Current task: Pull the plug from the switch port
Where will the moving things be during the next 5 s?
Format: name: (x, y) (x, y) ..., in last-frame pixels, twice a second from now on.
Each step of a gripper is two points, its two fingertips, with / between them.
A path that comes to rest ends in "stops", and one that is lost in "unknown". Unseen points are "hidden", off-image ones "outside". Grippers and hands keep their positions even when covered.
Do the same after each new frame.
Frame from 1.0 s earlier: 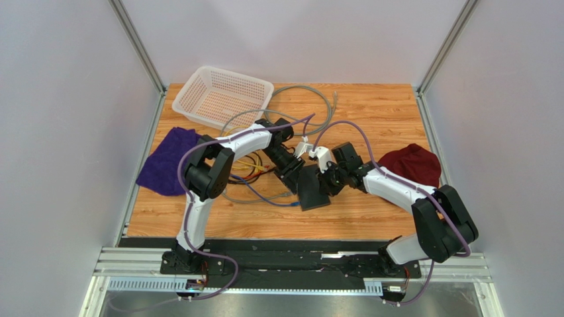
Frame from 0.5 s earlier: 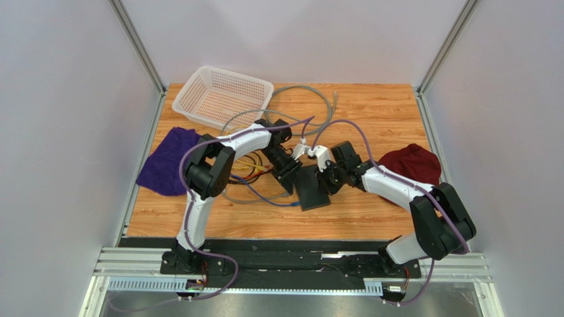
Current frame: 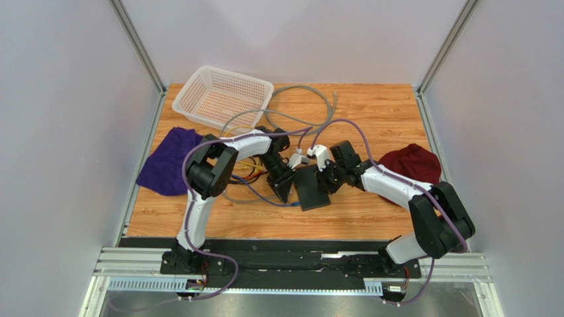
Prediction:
black network switch: (311, 188) (311, 188) (311, 188) (311, 188) (311, 188) (311, 188) (321, 182) stops
blue ethernet cable: (251, 188) (251, 188) (251, 188) (251, 188) (251, 188) (251, 188) (258, 178) stops
yellow ethernet cable: (241, 162) (241, 162) (241, 162) (231, 154) stops
robot's left gripper: (283, 200)/(286, 203) (278, 180)/(282, 184) (293, 197)/(295, 199) (295, 203)/(297, 205) (296, 205)/(298, 206) (298, 202)/(300, 202) (307, 190)/(310, 190) (304, 193)/(306, 193) stops

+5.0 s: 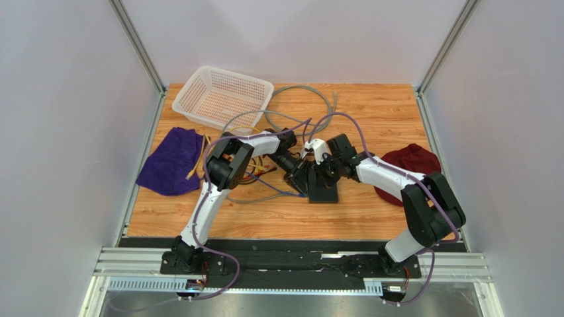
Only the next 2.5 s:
blue ethernet cable: (259, 178) (259, 178) (251, 184) (237, 167) (224, 145) (226, 144)
robot's left gripper: (307, 195)/(308, 195) (306, 195)/(306, 195) (296, 204)/(296, 204) (287, 168)/(287, 168) (262, 112)/(264, 115) (210, 114)/(231, 121)
robot's right gripper: (318, 184)/(318, 184) (318, 184)/(318, 184) (318, 184)/(318, 184) (320, 183)/(320, 182) (349, 132)/(349, 132) (355, 133)/(368, 132)

